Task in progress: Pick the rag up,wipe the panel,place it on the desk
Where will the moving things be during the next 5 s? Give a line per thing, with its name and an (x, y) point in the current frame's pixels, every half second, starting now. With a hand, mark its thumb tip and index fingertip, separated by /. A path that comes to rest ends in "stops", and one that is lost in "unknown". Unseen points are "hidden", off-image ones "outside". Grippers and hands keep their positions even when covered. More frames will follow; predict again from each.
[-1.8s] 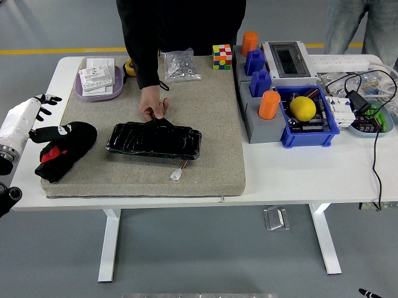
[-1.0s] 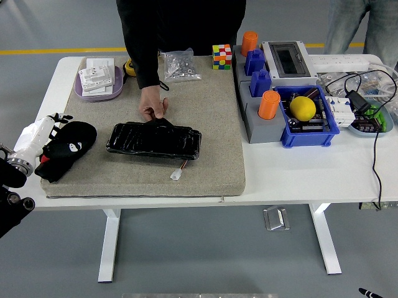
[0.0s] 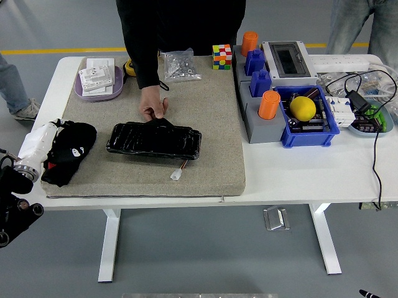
black rag with red patch: (68, 153) (68, 155) (69, 155) (72, 140) (83, 130) (101, 132) (120, 135) (141, 136) (165, 140) (178, 145) (184, 148)
left robot hand: (88, 149)/(76, 125) (84, 150)/(72, 128) (84, 149)/(72, 129) (86, 133)/(74, 113) (98, 123)/(86, 101) (116, 127)/(106, 105) (133, 132)/(126, 109) (155, 133)/(150, 109) (180, 139)/(177, 114) (194, 146)/(192, 121) (200, 148)/(199, 124)
right robot hand: (359, 291)/(383, 297) (360, 291)/(384, 297) (361, 290)/(384, 297) (361, 288)/(384, 297) (361, 287)/(385, 297) (362, 287)/(386, 297) (363, 289)/(387, 297) (366, 289)/(389, 297) stops

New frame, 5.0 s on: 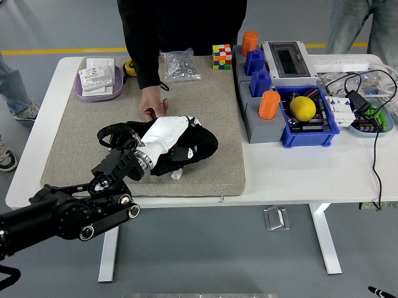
black rag with red patch: (184, 148) (169, 142) (153, 136) (134, 131) (113, 128) (112, 128) (125, 129) (146, 133) (166, 139) (180, 144) (177, 141)
left robot hand: (200, 148)/(199, 124) (184, 141)/(182, 117) (168, 134)/(164, 110) (147, 129)/(143, 105) (128, 125)/(122, 101) (127, 125)/(121, 101) (140, 126)/(134, 102) (161, 131)/(157, 107) (181, 138)/(179, 113) (195, 144)/(195, 120) (192, 142)/(192, 117)

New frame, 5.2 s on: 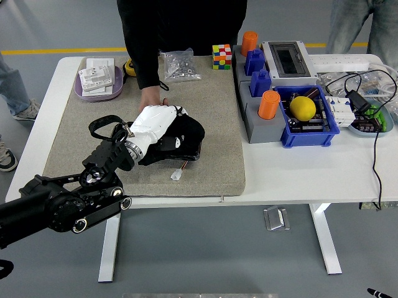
black rag with red patch: (172, 138) (147, 129) (125, 129) (110, 126) (114, 127) (138, 131) (165, 142) (177, 146) (177, 143) (161, 139) (137, 134)
left robot hand: (187, 138)/(187, 114) (160, 127)/(158, 103) (139, 127)/(136, 102) (124, 124)/(119, 99) (128, 125)/(123, 101) (151, 130)/(149, 105) (178, 143)/(178, 118) (191, 147)/(192, 123) (191, 144)/(192, 120) (174, 138)/(174, 114) (151, 133)/(149, 109)

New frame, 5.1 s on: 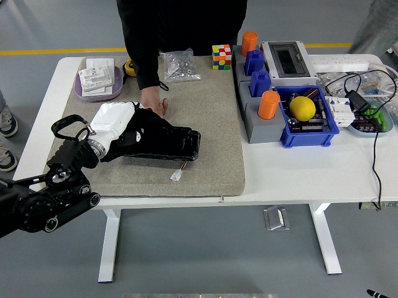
black rag with red patch: (132, 133) (116, 133) (99, 133) (80, 134) (72, 139) (69, 146) (66, 150) (68, 150) (66, 152) stops
left robot hand: (146, 132)/(144, 108) (129, 130)/(125, 108) (112, 130)/(107, 108) (93, 130)/(87, 108) (86, 134)/(78, 113) (84, 141)/(75, 121) (81, 145)/(70, 125) (84, 144)/(70, 124) (90, 137)/(71, 117) (89, 107)/(68, 93) (80, 85)/(60, 71)

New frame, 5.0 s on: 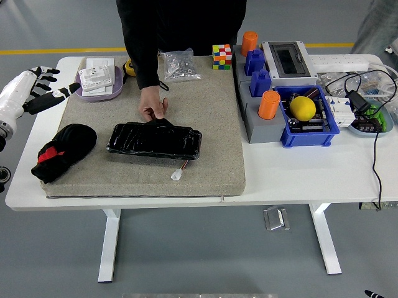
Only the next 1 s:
left robot hand: (80, 85)/(60, 71) (75, 65)/(53, 48) (65, 55)/(42, 35)

